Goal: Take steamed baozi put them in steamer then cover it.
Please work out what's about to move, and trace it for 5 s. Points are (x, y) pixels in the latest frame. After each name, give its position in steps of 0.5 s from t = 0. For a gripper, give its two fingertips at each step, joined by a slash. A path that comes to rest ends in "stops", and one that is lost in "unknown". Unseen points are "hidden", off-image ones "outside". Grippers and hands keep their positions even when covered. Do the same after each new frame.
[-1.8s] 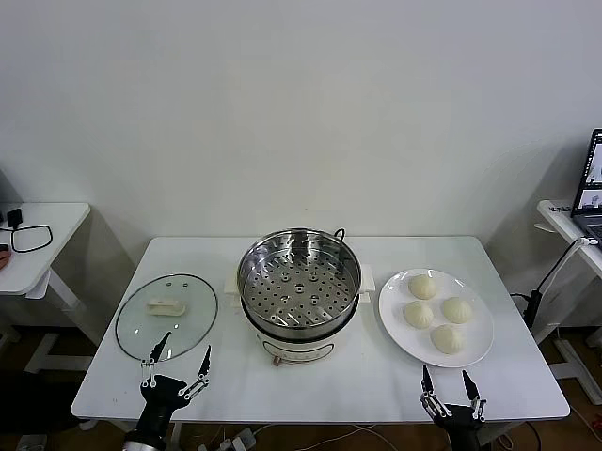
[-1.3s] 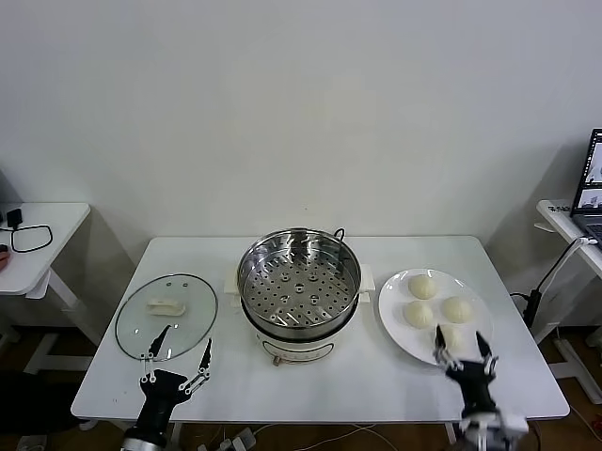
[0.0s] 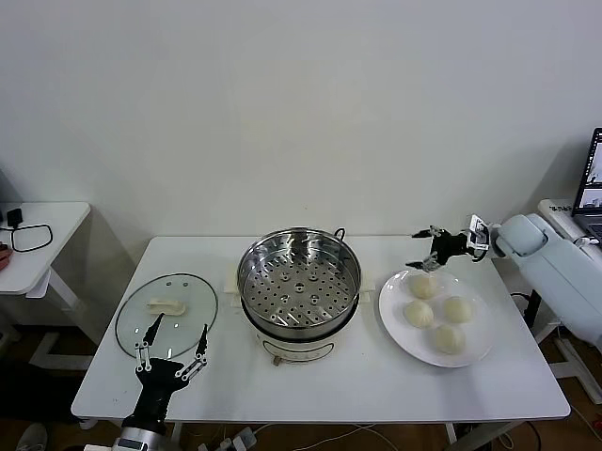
white baozi: (423, 287) (423, 287) (423, 287) (421, 287) (421, 282) (394, 242) (340, 230) (313, 246) (300, 260) stops
robot's left gripper: (160, 313)/(206, 324) (160, 317)/(204, 327) (159, 319)/(204, 328) (158, 318)/(203, 327) (158, 315)/(203, 323) (158, 311)/(204, 320) (155, 309)/(201, 318) (152, 308)/(199, 316) (147, 308)/(195, 315) (149, 305)/(196, 313) (154, 303)/(201, 311)
robot's right gripper: (420, 246)/(418, 275) (425, 264)/(432, 293) (426, 270)/(434, 298) (424, 272)/(432, 298) (422, 267)/(430, 289) (378, 220)/(394, 241) (318, 226)/(341, 237) (296, 252)/(319, 257) (291, 259)/(315, 263) (289, 244)/(322, 253) (362, 219)/(385, 246)

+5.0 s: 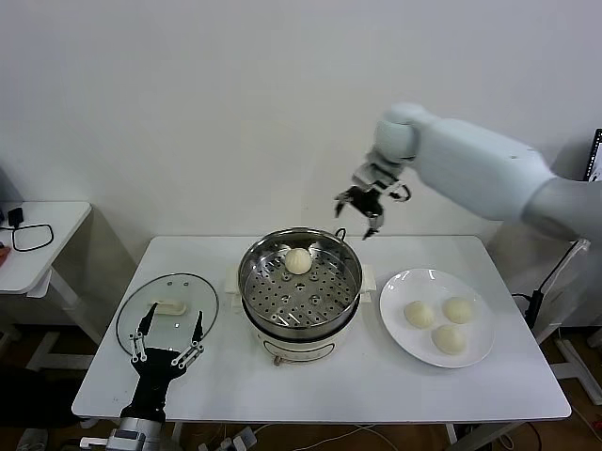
white baozi: (419, 314) (419, 314) (419, 314) (415, 306) (410, 297) (406, 287) (351, 252) (296, 265) (278, 276) (270, 285) (267, 288)
robot's left gripper: (154, 303)/(201, 311) (155, 304)/(202, 312) (148, 305)/(195, 312) (145, 306)/(193, 313) (142, 305)/(190, 311) (139, 301)/(187, 307) (144, 299)/(192, 306) (145, 296)/(193, 303) (143, 295)/(191, 302) stops
robot's right gripper: (362, 219)/(385, 246) (412, 265)/(426, 294) (418, 290)/(429, 319) (417, 298)/(427, 327) (416, 302)/(424, 325) (400, 269)/(410, 290) (338, 237)/(351, 259) (285, 259)/(297, 281) (265, 273)/(276, 296) (264, 272)/(277, 301) (324, 239)/(338, 269)

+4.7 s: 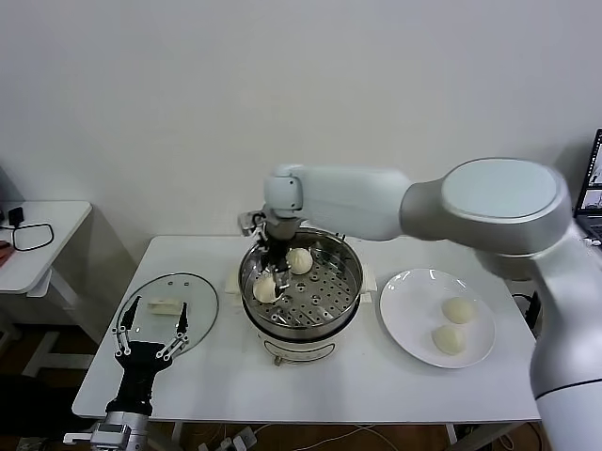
white baozi: (449, 338) (449, 338) (449, 338) (449, 338) (449, 338) (445, 327) (435, 299) (365, 261) (316, 281) (306, 305) (304, 313)
robot's right gripper: (275, 262)/(288, 291) (370, 237)/(384, 268) (442, 285)/(457, 316) (448, 312)/(461, 344) (446, 322)/(459, 354) (446, 327)/(457, 354) (430, 288)/(444, 312) (345, 244)/(369, 263) (301, 287)/(331, 291) (294, 311)/(323, 307) (289, 318)/(327, 312)

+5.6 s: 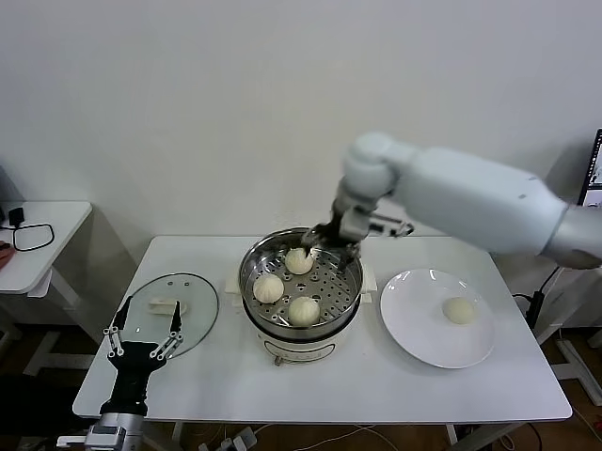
white baozi: (457, 310) (457, 310) (457, 310) (457, 307) (457, 301) (447, 287) (397, 248) (346, 253) (330, 271) (330, 276) (330, 277)
robot's right gripper: (321, 248)/(357, 262) (429, 245)/(449, 274) (458, 278)/(470, 307) (457, 293)/(466, 322) (457, 299)/(464, 321) (446, 276)/(454, 297) (385, 234)/(396, 256) (339, 246)/(351, 268) (327, 264)/(339, 285) (325, 269)/(337, 290) (324, 264)/(339, 292)

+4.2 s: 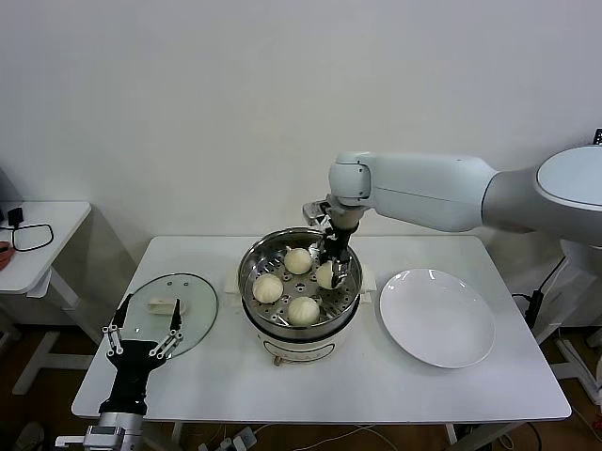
robot's left gripper: (127, 294)/(178, 299) (123, 295)/(175, 300) (126, 295)/(176, 300) (124, 286)/(175, 292) (120, 274)/(169, 283) (132, 281)/(166, 299) (160, 302)/(174, 322) (162, 295)/(170, 315) (160, 288)/(167, 308) (163, 281)/(169, 301) (163, 275)/(169, 295)
robot's right gripper: (326, 267)/(337, 287) (326, 268)/(338, 290) (320, 263)/(336, 290) (290, 221)/(297, 257) (352, 142)/(321, 171) (462, 193)/(422, 197) (510, 249)/(468, 245) (517, 272)/(475, 266) (513, 277)/(472, 271) (508, 281)/(468, 276) (506, 283)/(466, 278)

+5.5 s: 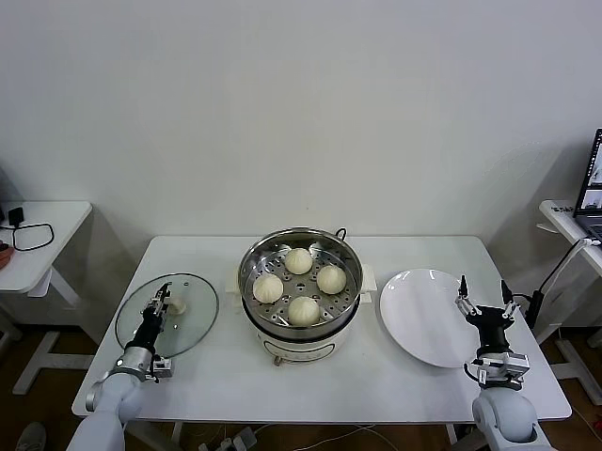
glass lid with white handle: (167, 317) (158, 308) (166, 268) (202, 250) (269, 262) (285, 266) (302, 270) (304, 274) (301, 276) stops
robot's left gripper: (166, 281)/(169, 291) (160, 278)/(161, 281) (138, 235)/(140, 238) (189, 206)/(192, 209) (267, 222)/(269, 226) (298, 227)/(299, 231) (308, 231)/(308, 235) (307, 235)/(308, 239) (305, 237)/(305, 241) stops
robot's right gripper: (506, 282)/(466, 277) (500, 279)/(460, 274) (493, 281)/(453, 276) (481, 280)/(443, 277) (465, 280)/(429, 278) stops

